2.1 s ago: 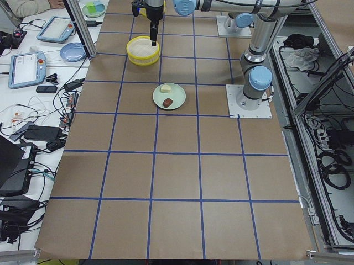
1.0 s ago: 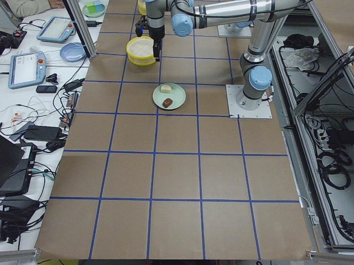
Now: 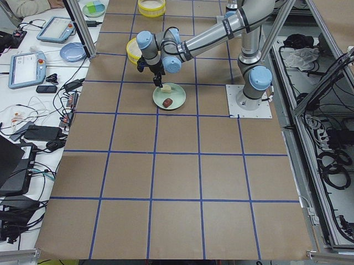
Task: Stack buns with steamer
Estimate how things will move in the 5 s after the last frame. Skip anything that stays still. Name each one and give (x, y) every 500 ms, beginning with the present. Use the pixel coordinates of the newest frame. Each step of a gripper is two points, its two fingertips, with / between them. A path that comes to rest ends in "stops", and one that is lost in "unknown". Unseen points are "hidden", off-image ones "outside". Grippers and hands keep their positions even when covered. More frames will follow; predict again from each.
pale yellow bun: (165, 89) (165, 89) (163, 86) (154, 78) (146, 70) hidden hidden hidden hidden hidden hidden
yellow steamer tier: (152, 7) (152, 7) (152, 7) (152, 7) (152, 7) (151, 5) (151, 3) (151, 1) (149, 3) (146, 7) (144, 17)
right gripper: (161, 88)/(159, 84) (165, 90)/(161, 87) (165, 89)/(159, 87) (156, 80)/(151, 78) (148, 72)/(144, 70) (146, 65)/(143, 63) (146, 60)/(143, 57) (146, 54)/(144, 51) (144, 56)/(143, 53) (142, 61)/(142, 57) (148, 74)/(147, 70)

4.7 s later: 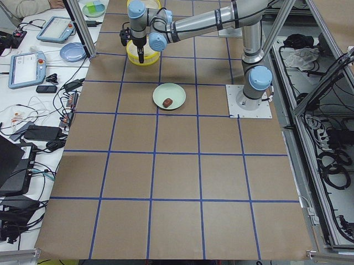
brown bun: (168, 103) (168, 103) (168, 103) (167, 102) (167, 102) (165, 100) (157, 94) (146, 73) (139, 52) (142, 47) (144, 42)
yellow steamer tier: (144, 9) (143, 23) (142, 35) (142, 38) (143, 41) stops
right gripper: (142, 63)/(141, 59) (154, 83)/(152, 80) (163, 99)/(161, 96) (164, 101)/(164, 97) (165, 103)/(166, 98) (163, 103)/(167, 98) (156, 96)/(160, 91) (144, 75)/(149, 71) (138, 54)/(141, 50) (141, 49)/(143, 45) (144, 44)/(145, 40)
left gripper: outside outside (148, 26)/(149, 24) (148, 29)/(150, 27) (149, 31)/(150, 29) (148, 34)/(149, 31) (147, 32)/(149, 28) (151, 15)/(152, 12) outside outside outside

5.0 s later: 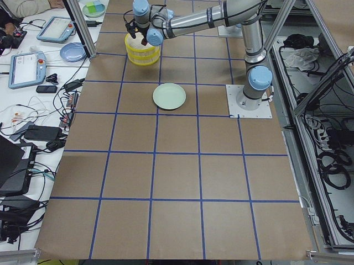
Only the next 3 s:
right gripper: (144, 44)/(145, 40) (146, 46)/(147, 42) (147, 50)/(147, 46) (147, 56)/(147, 52) (154, 49)/(154, 45) (159, 45)/(160, 42) (163, 45)/(163, 41)

